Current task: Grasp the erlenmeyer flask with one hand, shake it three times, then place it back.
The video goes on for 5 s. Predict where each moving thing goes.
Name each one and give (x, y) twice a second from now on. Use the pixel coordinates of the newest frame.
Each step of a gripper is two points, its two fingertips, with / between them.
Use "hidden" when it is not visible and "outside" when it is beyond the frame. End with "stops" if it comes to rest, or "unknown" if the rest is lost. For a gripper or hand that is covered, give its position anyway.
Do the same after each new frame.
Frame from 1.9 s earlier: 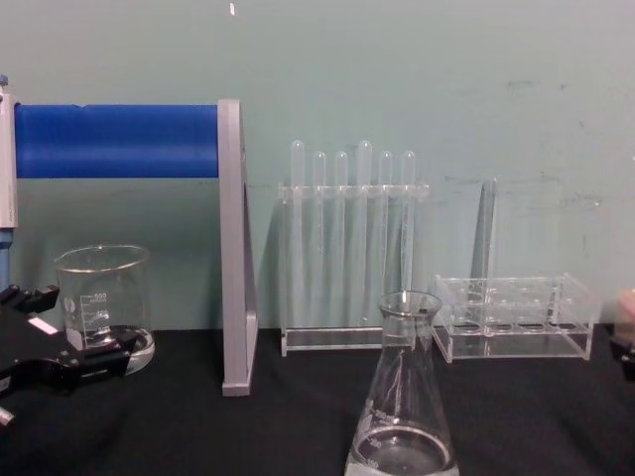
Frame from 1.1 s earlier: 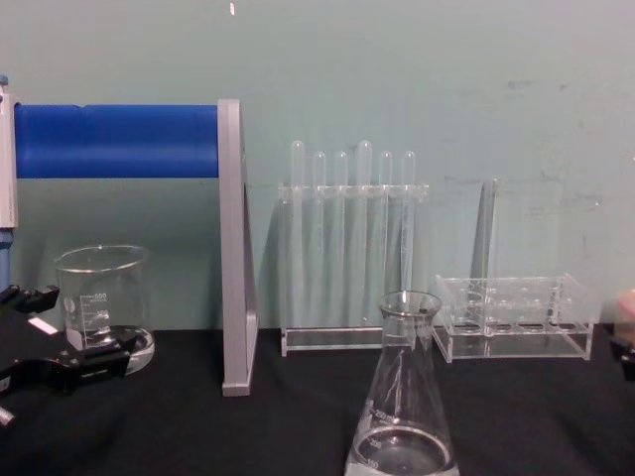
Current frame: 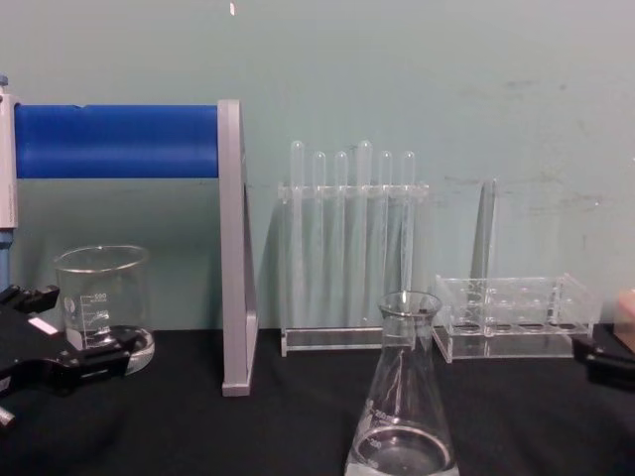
glass erlenmeyer flask: (404, 409) (404, 409) (404, 409) (404, 409) (404, 409) (404, 409) (404, 409) (404, 409) (406, 400) (415, 357) (425, 313)
robot's right gripper: (581, 341)/outside (506, 350)/(580, 314) (460, 351)/(530, 317) (417, 350)/(485, 315) (384, 347)/(450, 311) (363, 338)/(428, 303) (355, 339)/(420, 303) (363, 333)/(412, 306) (374, 326)/(404, 310) (389, 289)/(419, 275) (401, 223)/(434, 211)

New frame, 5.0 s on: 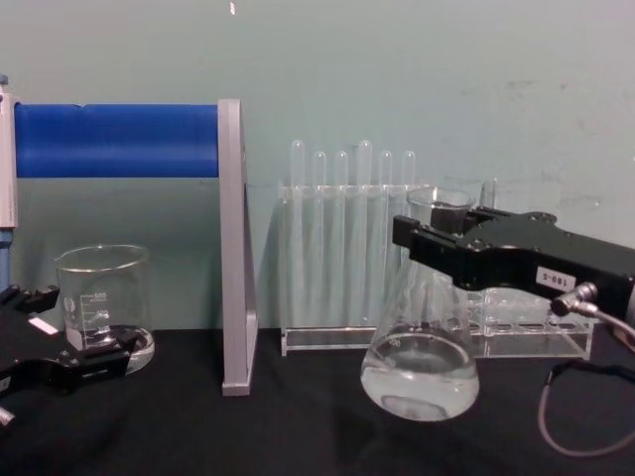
glass erlenmeyer flask: (425, 313) (380, 331) (335, 348) (277, 375) (323, 352) (440, 297) (497, 290) (520, 292) (409, 332) (323, 371) (349, 358)
robot's right gripper: (401, 223)/(434, 211) (397, 222)/(430, 210) (333, 235)/(367, 220) (242, 265)/(281, 245) (286, 252)/(323, 236) (417, 207)/(451, 198) (517, 191)/(553, 184) (511, 205)/(546, 197) (378, 241)/(412, 228) (275, 277)/(312, 260) (317, 259)/(352, 245)

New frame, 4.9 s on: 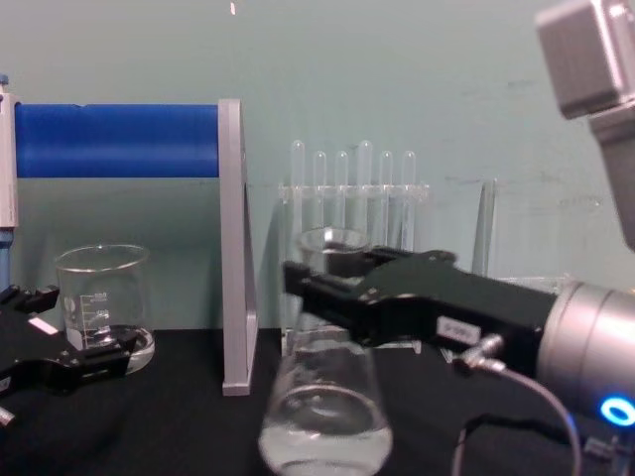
glass erlenmeyer flask: (327, 366) (434, 325) (525, 291) (526, 297) (437, 333) (347, 370) (367, 356) (436, 325) (525, 294) (555, 291) (528, 299)
robot's right gripper: (288, 269)/(325, 253) (425, 222)/(460, 213) (517, 204)/(553, 198) (517, 210)/(552, 204) (408, 239)/(442, 229) (309, 274)/(344, 258) (299, 276)/(334, 259) (411, 233)/(445, 223) (511, 210)/(546, 203) (548, 206)/(584, 200) (515, 213)/(550, 206)

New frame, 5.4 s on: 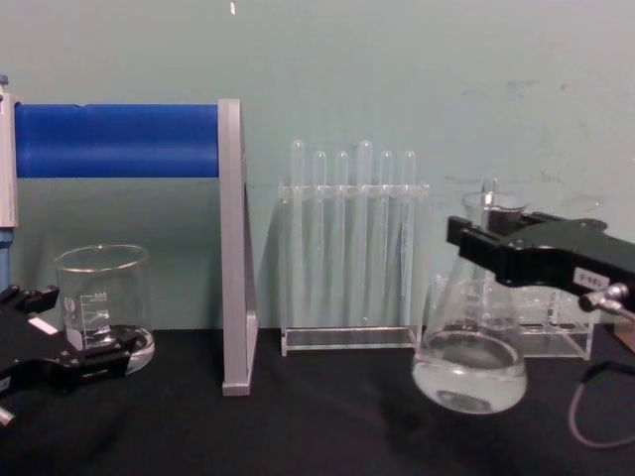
glass erlenmeyer flask: (476, 311) (434, 330) (433, 348) (425, 377) (421, 397) (420, 409) (418, 414) stops
robot's right gripper: (459, 222)/(494, 214) (409, 239)/(443, 228) (408, 252)/(442, 241) (398, 289)/(431, 276) (391, 311)/(424, 297) (389, 324)/(422, 310) (388, 330)/(420, 315) (384, 329)/(423, 312) (369, 337)/(440, 306) (373, 341)/(446, 308) (420, 361)/(490, 325)

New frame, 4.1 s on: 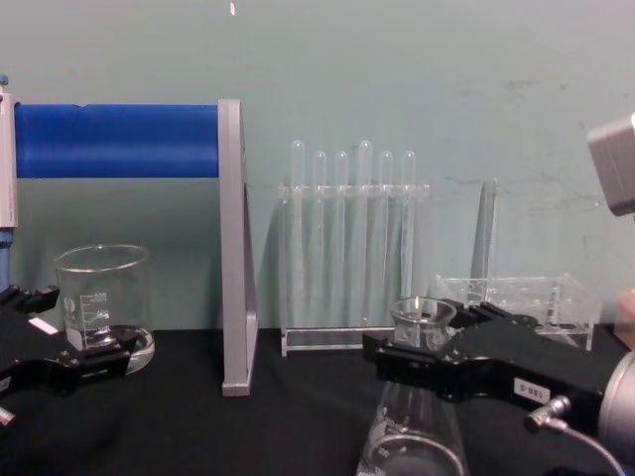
robot's right gripper: (368, 338)/(441, 306) (381, 344)/(452, 311) (435, 366)/(504, 330) (509, 354)/(582, 322) (571, 318)/outside (577, 336)/outside stops

